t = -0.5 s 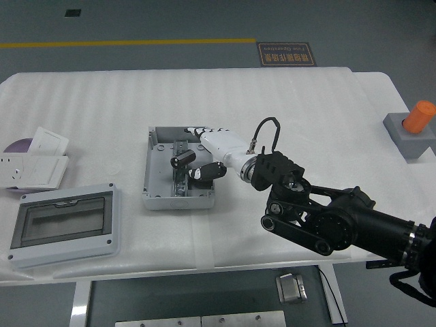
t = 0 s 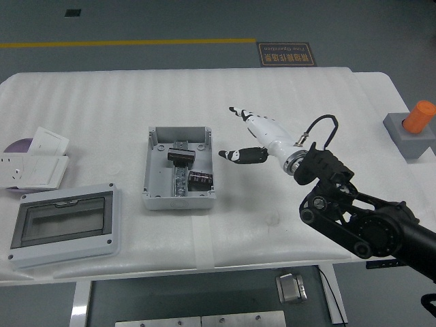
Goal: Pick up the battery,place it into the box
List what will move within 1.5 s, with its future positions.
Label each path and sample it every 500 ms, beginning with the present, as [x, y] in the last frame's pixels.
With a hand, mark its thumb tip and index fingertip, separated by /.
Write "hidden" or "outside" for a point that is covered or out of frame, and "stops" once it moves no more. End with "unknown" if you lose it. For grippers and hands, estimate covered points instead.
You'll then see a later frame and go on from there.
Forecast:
five-fingered robot hand: [219, 153]/[230, 108] [311, 117]/[337, 83] [335, 96]/[367, 68] [336, 95]/[369, 68]

